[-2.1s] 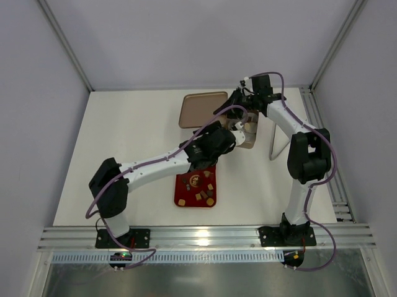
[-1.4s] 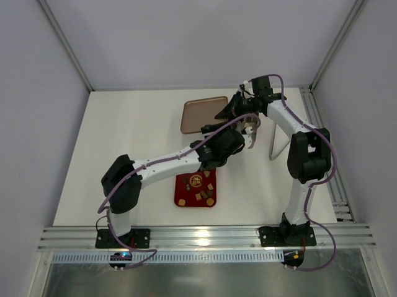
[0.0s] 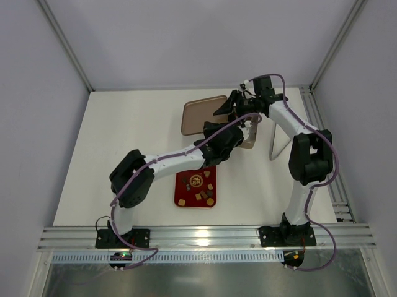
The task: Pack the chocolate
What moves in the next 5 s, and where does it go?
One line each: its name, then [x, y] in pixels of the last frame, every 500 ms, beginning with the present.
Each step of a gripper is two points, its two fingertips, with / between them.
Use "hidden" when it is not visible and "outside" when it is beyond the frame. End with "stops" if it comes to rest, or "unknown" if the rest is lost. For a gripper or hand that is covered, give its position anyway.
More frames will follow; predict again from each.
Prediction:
tan square tin lid: [205, 115] [216, 106] [228, 94] [239, 114] [240, 107] [236, 112] [229, 115] [226, 114] [225, 114] [221, 111] [220, 110]
tan tin box with paper cups: [236, 127] [236, 127] [236, 127] [236, 127] [236, 127] [236, 128] [232, 130] [229, 132] stops
robot's left gripper: [206, 123]/[207, 123] [217, 114]/[218, 115] [224, 95]/[225, 96] [234, 110]/[235, 110] [232, 103]/[232, 103] [230, 110]/[230, 109] [222, 111]/[222, 110] [218, 111]/[218, 111] [217, 111]/[217, 110] [212, 108]/[212, 107] [211, 107]/[211, 107]
robot's right gripper: [215, 115]/[220, 122] [247, 85]/[252, 96] [260, 99]/[269, 109] [263, 112]/[269, 118] [261, 108]/[266, 113] [255, 106]/[259, 111] [242, 110]/[245, 114] [232, 109]/[236, 113] [253, 100]/[258, 105] [254, 117]/[260, 122] [250, 122]/[255, 125]

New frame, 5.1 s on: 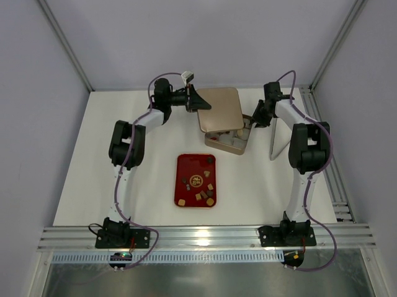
tan square tin lid: [220, 110] [218, 111] [216, 114] [215, 114] [215, 116] [217, 120] [221, 125] [224, 127] [223, 128] stops
tan tin box with paper cups: [229, 132] [226, 131] [218, 130] [216, 130] [216, 130] [216, 130] [216, 130] [216, 130] [215, 130] stops
robot's left gripper: [211, 107]/[211, 107] [210, 108]/[210, 108] [207, 111]/[207, 111] [206, 111]/[206, 111] [206, 114]/[206, 114] [210, 115]/[210, 115] [209, 124]/[210, 122] [206, 127]/[207, 125] [201, 127]/[205, 124] [198, 127]/[203, 123] [194, 123]/[199, 120]
robot's right gripper: [250, 124]/[255, 126] [250, 117]/[251, 118] [238, 113]/[238, 113] [234, 110]/[240, 112] [242, 110]/[248, 114] [240, 112]/[246, 117] [240, 111]/[246, 116] [237, 111]/[245, 117] [234, 116]/[242, 122] [232, 119]/[240, 124] [232, 120]/[240, 125]

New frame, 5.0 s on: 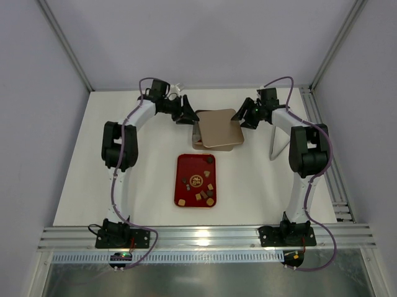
tan square tin lid: [220, 128] [220, 128] [219, 128] [216, 127] [215, 125] [213, 124] [213, 125] [213, 125] [211, 125] [209, 126] [207, 126]
robot's left gripper: [194, 123]/[199, 120] [188, 129]/[195, 126] [192, 133]/[198, 130] [194, 134]/[200, 131] [195, 134]/[201, 130] [193, 134]/[200, 131] [193, 134]/[197, 132] [193, 133]/[195, 132] [191, 134]/[194, 132] [188, 133]/[192, 132] [183, 126]/[190, 124]
robot's right gripper: [232, 119]/[240, 125] [232, 123]/[241, 128] [231, 124]/[240, 130] [227, 126]/[236, 132] [227, 121]/[235, 126] [224, 123]/[234, 128] [223, 128]/[233, 132] [223, 128]/[233, 131] [224, 127]/[231, 130] stops

